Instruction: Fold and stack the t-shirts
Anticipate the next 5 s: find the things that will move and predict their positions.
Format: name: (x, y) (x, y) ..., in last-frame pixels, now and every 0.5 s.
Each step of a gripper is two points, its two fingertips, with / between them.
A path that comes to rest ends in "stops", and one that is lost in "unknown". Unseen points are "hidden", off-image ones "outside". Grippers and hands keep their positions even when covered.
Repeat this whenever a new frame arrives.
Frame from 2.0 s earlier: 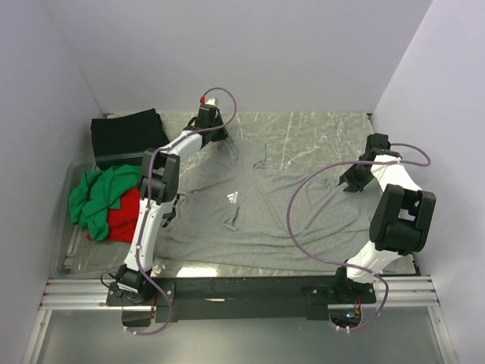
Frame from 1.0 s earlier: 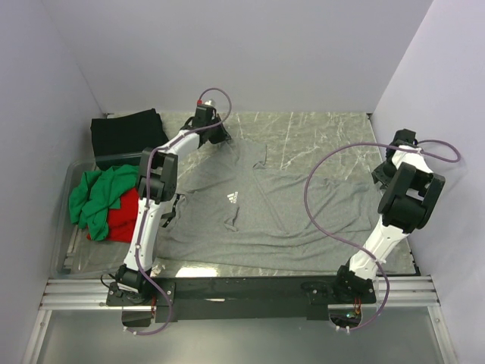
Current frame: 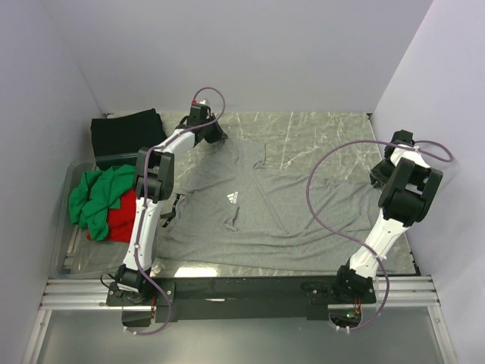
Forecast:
grey t-shirt: (265, 215) (265, 211) (262, 199) (261, 193) (263, 193) (265, 199) (266, 204) (267, 208) (268, 211) stops
robot's left gripper: (227, 137)/(227, 137) (228, 128)/(228, 128) (225, 112)/(225, 112) (218, 106)/(218, 106) (214, 109)/(214, 109) (202, 143)/(202, 143) (181, 146)/(181, 146) (170, 156)/(170, 156) (167, 167)/(167, 167) (164, 182)/(165, 181) (170, 187)/(179, 181)
robot's right gripper: (374, 185)/(376, 187) (374, 185)/(374, 185) (375, 170)/(375, 170) (374, 161)/(374, 161) (372, 169)/(372, 169) (375, 177)/(375, 177) (378, 180)/(378, 180) (378, 190)/(378, 190) (379, 200)/(379, 200) (380, 208)/(380, 208) (365, 188)/(373, 196)

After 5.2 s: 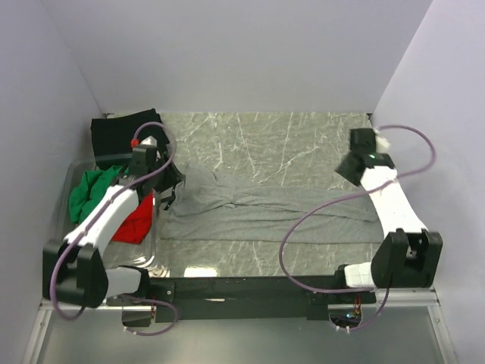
robot's left gripper: (174, 183)/(184, 177) (165, 169)/(175, 162) (157, 177)/(166, 170) (158, 178)/(167, 171) (158, 179)/(167, 172) (158, 181)/(167, 174) (163, 190)/(174, 185) (171, 200)/(181, 195) (184, 210)/(194, 205) (189, 208)/(197, 205) (193, 207)/(196, 206)
robot's right gripper: (342, 173)/(351, 179) (233, 168)/(239, 169) (196, 184)/(202, 183) (200, 184)/(206, 182) (198, 188)/(204, 186) (204, 189)/(204, 189) (209, 191)/(209, 191) (218, 205)/(218, 205) (229, 220)/(229, 220) (229, 223)/(229, 223) (230, 225)/(230, 225)

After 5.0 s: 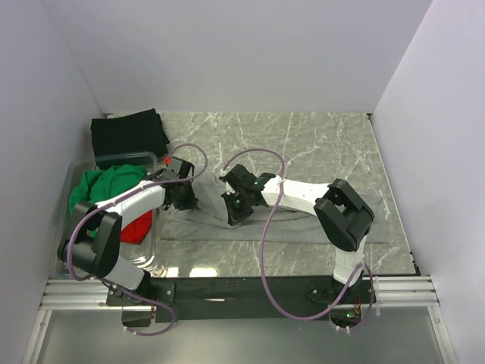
grey t-shirt: (268, 213) (268, 213) (268, 213) (268, 213) (268, 213) (268, 213) (268, 208) (272, 200) (276, 194) stops
robot's left gripper: (193, 207)/(196, 205) (193, 215)/(193, 215) (192, 220)/(192, 220) (189, 226)/(194, 224) (187, 212)/(196, 208) (200, 202)/(210, 198) (208, 190)/(217, 187) (224, 158)/(233, 156) (230, 151)/(240, 147) (224, 152)/(234, 146) (219, 166)/(229, 160)
robot's right gripper: (230, 225)/(230, 225) (230, 225)/(230, 225) (233, 226)/(233, 226) (236, 227)/(239, 227) (232, 217)/(235, 216) (268, 205)/(271, 205) (291, 197)/(294, 198) (293, 202)/(296, 203) (301, 199)/(304, 199) (301, 219)/(304, 220) (291, 220)/(294, 221)

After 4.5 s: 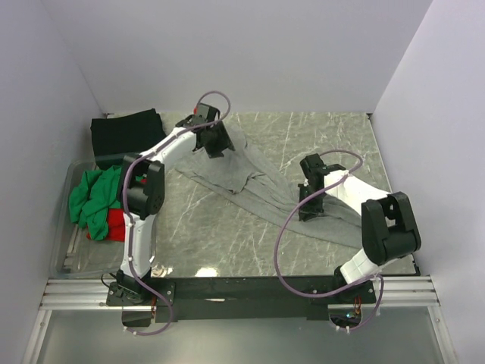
grey t-shirt: (277, 196) (274, 195) (271, 194) (262, 199) (261, 200) (259, 201) (255, 202) (247, 202) (243, 200) stops
robot's left gripper: (224, 155)/(234, 150) (219, 165)/(229, 159) (219, 149)/(227, 143) (221, 144)/(230, 139) (219, 147)/(229, 142) (218, 153)/(228, 147) (222, 149)/(232, 144) (226, 146)/(235, 142) (222, 144)/(234, 140) (205, 168)/(219, 163) (205, 232)/(220, 225)
robot's right gripper: (300, 219)/(303, 220) (290, 220)/(293, 220) (269, 224)/(271, 225) (244, 228)/(246, 229) (269, 229)/(272, 229) (296, 242)/(300, 242) (282, 257)/(286, 257) (251, 265)/(254, 265) (247, 258)/(254, 258) (272, 265)/(281, 264) (271, 280)/(281, 279)

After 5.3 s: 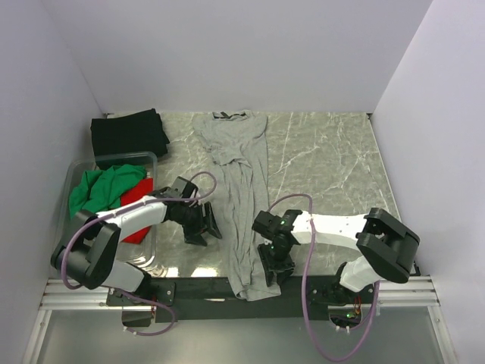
robot's left gripper: (207, 244)/(221, 237) (216, 254)/(229, 248) (225, 255)/(225, 255) (220, 246)/(220, 246) (211, 261)/(226, 256) (224, 281)/(239, 276) (230, 282)/(242, 279) (238, 275)/(238, 275) (215, 276)/(230, 277) (219, 279)/(237, 279) (223, 286)/(238, 284)
robot's right gripper: (268, 285)/(277, 283) (270, 287)/(279, 286) (274, 288)/(274, 288) (277, 289)/(277, 289) (280, 290)/(280, 290) (280, 289)/(280, 289) (281, 290)/(281, 290) (280, 289)/(280, 289) (281, 289)/(282, 288) (269, 272)/(275, 271) (265, 286)/(275, 283)

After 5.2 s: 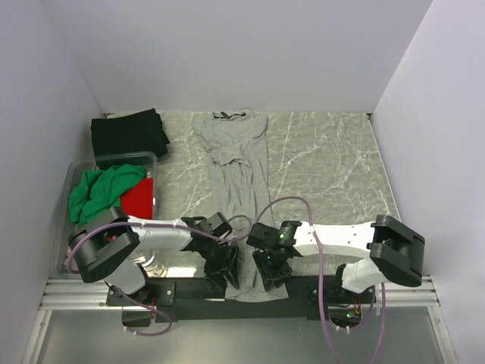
grey t-shirt: (244, 202) (244, 203) (243, 205) (242, 207) (241, 210) (240, 212) (240, 212) (240, 212) (240, 214) (240, 216) (240, 201)
robot's left gripper: (225, 289)/(238, 287) (230, 295)/(233, 295) (229, 295)/(229, 295) (219, 296)/(219, 296) (211, 299)/(213, 298) (208, 297)/(223, 292) (211, 298)/(224, 294) (214, 298)/(215, 298) (214, 297)/(214, 297) (217, 300)/(217, 300) (215, 261)/(215, 261)
robot's right gripper: (266, 289)/(275, 286) (274, 290)/(275, 290) (278, 288)/(278, 288) (289, 293)/(289, 293) (293, 297)/(293, 297) (279, 293)/(289, 292) (281, 293)/(292, 292) (280, 297)/(280, 297) (283, 302)/(283, 302) (286, 302)/(286, 302) (278, 268)/(278, 268)

